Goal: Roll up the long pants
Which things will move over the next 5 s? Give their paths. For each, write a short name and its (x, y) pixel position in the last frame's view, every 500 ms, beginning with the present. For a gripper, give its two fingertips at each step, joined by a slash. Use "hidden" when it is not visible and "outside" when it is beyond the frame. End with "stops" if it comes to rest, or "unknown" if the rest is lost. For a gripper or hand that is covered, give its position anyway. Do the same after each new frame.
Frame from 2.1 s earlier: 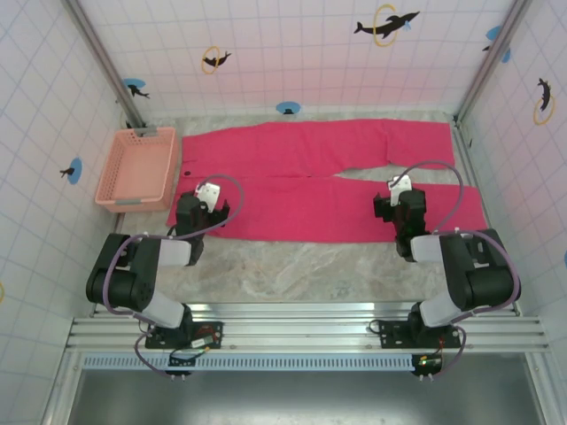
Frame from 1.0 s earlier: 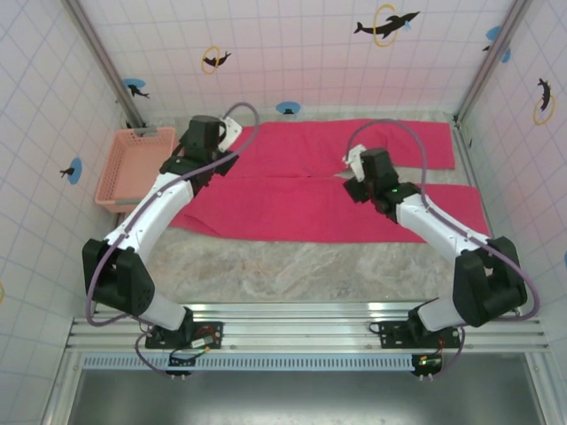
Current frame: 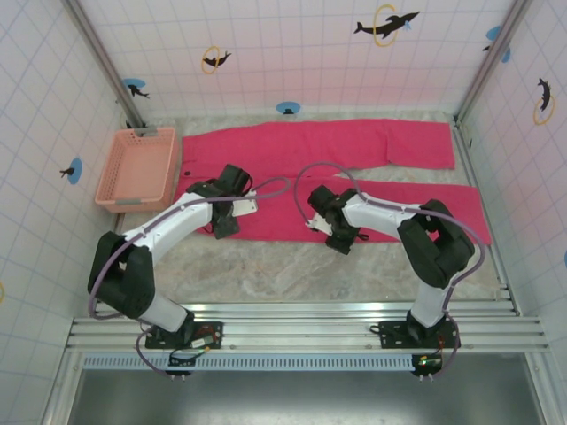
pink long pants: (321, 182) (321, 182) (321, 181) (320, 179) (320, 185) (320, 185) (320, 177) (318, 171) stops
robot's left gripper: (214, 198)/(224, 228) (221, 208)/(230, 237) (231, 216)/(238, 244) (237, 228)/(237, 228) (227, 229)/(227, 229) (226, 222)/(226, 223) (221, 172)/(221, 173) (225, 151)/(226, 151) (203, 137)/(219, 159) (191, 129)/(212, 151) (220, 183)/(236, 206)
robot's right gripper: (341, 249)/(348, 234) (343, 236)/(344, 234) (342, 228)/(342, 228) (342, 225)/(342, 225) (343, 239)/(344, 239) (350, 236)/(350, 236) (346, 174)/(346, 174) (339, 147)/(339, 146) (333, 144)/(345, 133) (341, 135)/(360, 123) (362, 138)/(382, 130)

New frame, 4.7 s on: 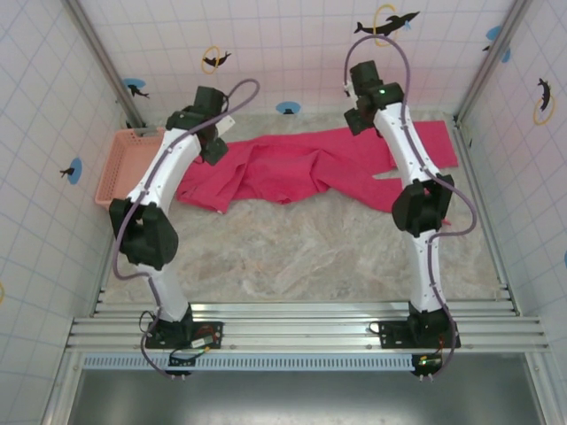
robot's left gripper: (190, 130)/(213, 154) (216, 188)/(231, 208) (222, 199)/(222, 199) (197, 155)/(197, 156) (161, 145)/(186, 154) (200, 147)/(224, 159) (197, 153)/(222, 165) (197, 158)/(221, 171) (197, 162)/(221, 174) (193, 168)/(217, 181) (177, 165)/(203, 177)
robot's right gripper: (356, 125)/(377, 115) (358, 145)/(377, 137) (357, 144)/(376, 137) (356, 149)/(375, 142) (383, 157)/(405, 148) (427, 194)/(449, 190) (421, 218)/(438, 212) (423, 214)/(436, 210) (422, 216)/(422, 216) (448, 153)/(449, 153) (442, 125)/(443, 125)

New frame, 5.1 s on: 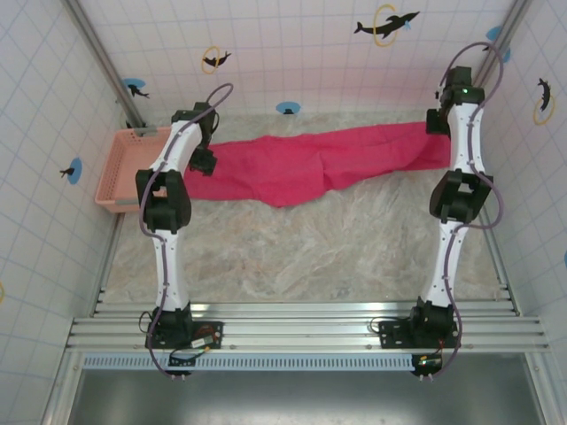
pink long pants: (316, 163) (318, 162) (320, 161) (321, 161) (321, 161) (321, 162) (320, 175) (315, 199) stops
robot's left gripper: (176, 164)/(203, 174) (179, 176)/(206, 185) (182, 178)/(210, 186) (195, 164)/(223, 171) (215, 163)/(242, 167) (212, 173)/(239, 178) (205, 186)/(232, 195) (193, 209)/(220, 221) (198, 183)/(224, 195) (195, 178)/(222, 191) (199, 184)/(225, 197)
robot's right gripper: (439, 129)/(439, 129) (443, 118)/(443, 118) (434, 109)/(451, 117) (450, 120)/(469, 129) (379, 129)/(401, 133) (370, 154)/(393, 154) (367, 168)/(389, 167) (363, 206)/(384, 205) (439, 176)/(463, 183) (446, 181)/(467, 188) (452, 169)/(471, 176)

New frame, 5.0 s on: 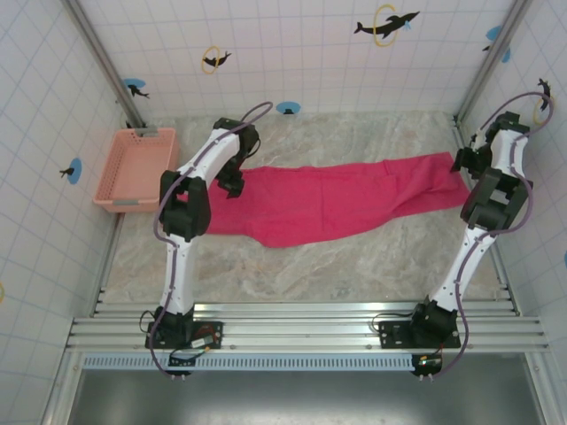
pink long pants: (315, 201) (315, 201) (316, 200) (323, 193) (321, 195) (317, 199) (316, 200) (316, 200) (316, 200) (315, 199) (317, 195)
robot's left gripper: (199, 184)/(226, 197) (199, 184)/(226, 197) (201, 185)/(228, 199) (203, 184)/(230, 197) (204, 189)/(230, 202) (202, 193)/(229, 206) (203, 193)/(229, 206) (211, 186)/(237, 198) (211, 186)/(238, 198) (211, 187)/(237, 199) (219, 178)/(246, 188)
robot's right gripper: (452, 170)/(471, 176) (446, 169)/(456, 174) (445, 173)/(445, 173) (468, 132)/(468, 132) (458, 137)/(459, 137) (469, 156)/(470, 156) (455, 171)/(476, 178) (462, 194)/(480, 208) (459, 198)/(473, 213) (462, 192)/(464, 194) (460, 146)/(462, 148)

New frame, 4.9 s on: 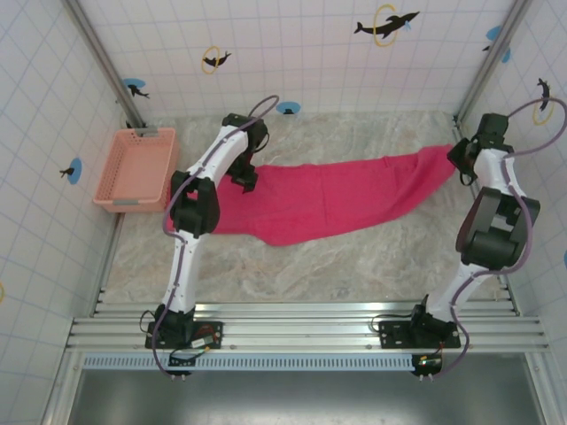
pink long pants: (314, 197) (330, 184) (338, 186) (345, 188) (342, 194) (326, 203) (327, 203) (327, 203) (327, 201) (326, 205) (324, 215)
robot's left gripper: (215, 182)/(242, 193) (260, 184)/(288, 189) (303, 199)/(331, 198) (354, 202)/(379, 192) (218, 167)/(241, 150) (213, 199)/(238, 186) (210, 195)/(237, 184) (253, 209)/(280, 203) (254, 213)/(281, 207) (275, 182)/(298, 169) (277, 152)/(289, 131)
robot's right gripper: (457, 160)/(459, 162) (473, 121)/(476, 124) (454, 120)/(456, 123) (434, 94)/(437, 96) (334, 117)/(337, 118) (263, 191)/(266, 191) (297, 149)/(318, 150) (388, 195)/(410, 201) (389, 204)/(392, 205) (369, 226)/(371, 227) (325, 252)/(346, 259)

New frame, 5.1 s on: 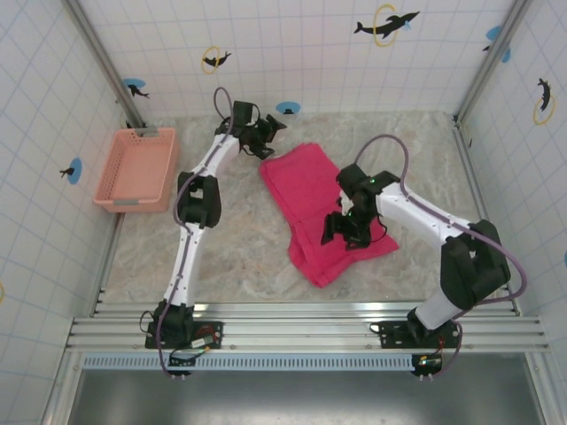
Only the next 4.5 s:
pink long pants: (323, 217) (326, 220) (326, 220) (317, 213) (307, 189) (310, 187) (313, 185) (310, 192) (307, 198) (304, 204)
robot's left gripper: (274, 151)/(285, 129) (246, 155)/(260, 133) (272, 196)/(293, 179) (290, 166)/(306, 146) (285, 146)/(294, 124) (228, 141)/(249, 128) (219, 184)/(246, 192) (222, 187)/(249, 197) (221, 184)/(248, 196) (232, 184)/(257, 199)
robot's right gripper: (323, 244)/(345, 250) (324, 230)/(348, 226) (333, 224)/(352, 215) (318, 228)/(338, 223) (304, 198)/(324, 196) (331, 184)/(349, 175) (319, 252)/(326, 231) (317, 243)/(320, 233) (306, 260)/(307, 259) (302, 245)/(303, 245)

